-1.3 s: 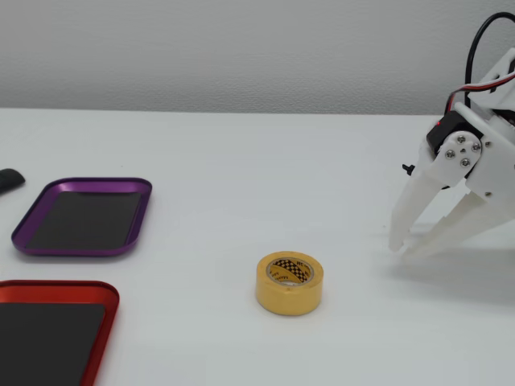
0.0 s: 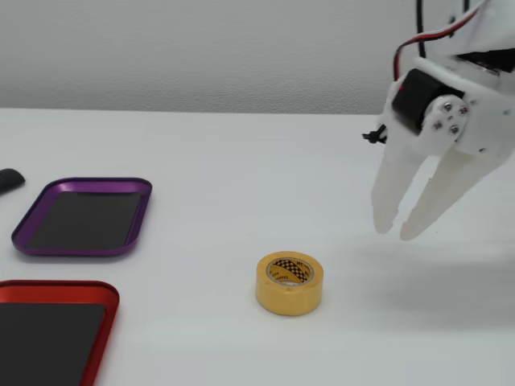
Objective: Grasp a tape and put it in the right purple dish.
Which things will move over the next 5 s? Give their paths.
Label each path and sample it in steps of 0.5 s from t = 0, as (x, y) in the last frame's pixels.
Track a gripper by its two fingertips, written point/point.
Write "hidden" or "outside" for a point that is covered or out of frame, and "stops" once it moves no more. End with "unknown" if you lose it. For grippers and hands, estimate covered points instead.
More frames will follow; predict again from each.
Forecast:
yellow tape roll: (290, 283) (290, 283) (290, 283) (279, 259) (254, 199) (228, 138) (187, 132) (142, 139) (99, 168) (66, 218) (66, 218)
white robot gripper: (382, 232)/(405, 238) (321, 252)/(362, 254) (289, 270)/(349, 272) (284, 259)/(335, 266) (263, 201)/(293, 217) (242, 143)/(250, 168) (199, 138)/(206, 162) (152, 145)/(162, 168) (117, 152)/(134, 174) (117, 138)/(145, 161) (188, 57)/(220, 88)

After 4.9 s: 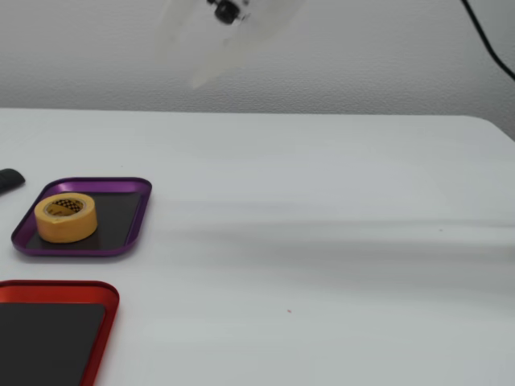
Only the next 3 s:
white robot gripper: (160, 55)/(192, 86) (299, 67)/(332, 98) (346, 199)/(369, 222) (370, 222)/(387, 240) (394, 246)/(406, 258) (403, 256)/(413, 265) (403, 256)/(413, 265)

